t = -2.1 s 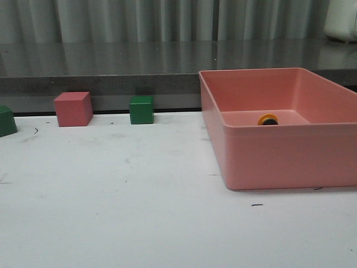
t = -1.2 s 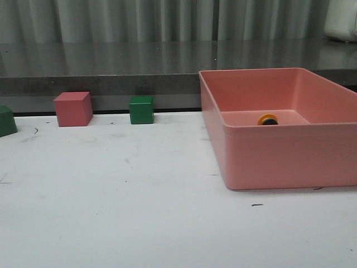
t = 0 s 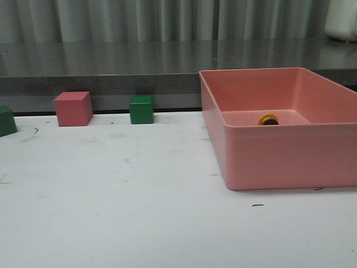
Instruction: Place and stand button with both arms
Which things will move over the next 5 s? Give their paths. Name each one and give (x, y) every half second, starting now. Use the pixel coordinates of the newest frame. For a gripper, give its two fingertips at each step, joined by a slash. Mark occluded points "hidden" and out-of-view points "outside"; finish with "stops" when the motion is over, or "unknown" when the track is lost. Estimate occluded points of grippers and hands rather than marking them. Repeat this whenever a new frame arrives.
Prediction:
yellow-capped push button: (273, 131) (273, 131) (273, 131) (273, 131) (273, 131) (273, 131) (278, 94) (252, 65) (143, 58) (123, 112) (104, 165)
robot's right gripper: outside outside outside (274, 76)/(315, 77) (256, 119)/(292, 120) (259, 139)/(288, 141) (264, 130)/(285, 131) (245, 59)/(267, 61) (121, 66)/(147, 68) (80, 144)/(107, 142) (88, 174)/(114, 173)

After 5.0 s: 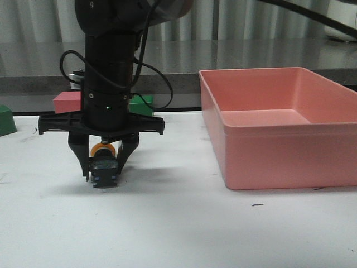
robot's right gripper: (88, 174)/(114, 173) (87, 173)/(116, 173) (73, 124)/(107, 126) (82, 75)/(82, 75) outside outside outside outside stops

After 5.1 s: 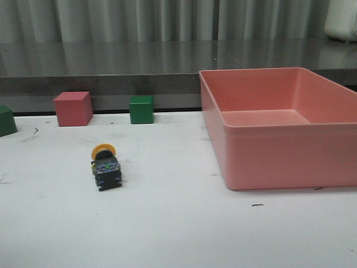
yellow-capped push button: (105, 167) (105, 167) (105, 167) (105, 167) (105, 167) (97, 148) (77, 112) (82, 115) (95, 133) (96, 143) (95, 149)
robot's left gripper: outside (85, 92)/(126, 86) (83, 143)/(123, 129) (94, 180)/(132, 168) (99, 181)/(124, 174) (93, 161)/(116, 156) (68, 106)/(91, 104) (88, 113)/(106, 118) (101, 137)/(119, 142) (103, 148)/(120, 154) (101, 153)/(120, 161)

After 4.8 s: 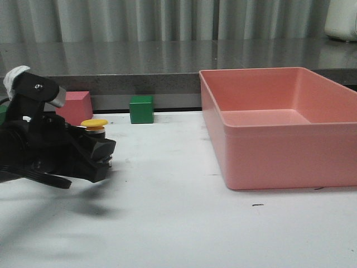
robot's left gripper: (102, 151)/(120, 159) (100, 155)/(121, 164) (79, 119)/(111, 128) (11, 22)/(42, 23) outside stops

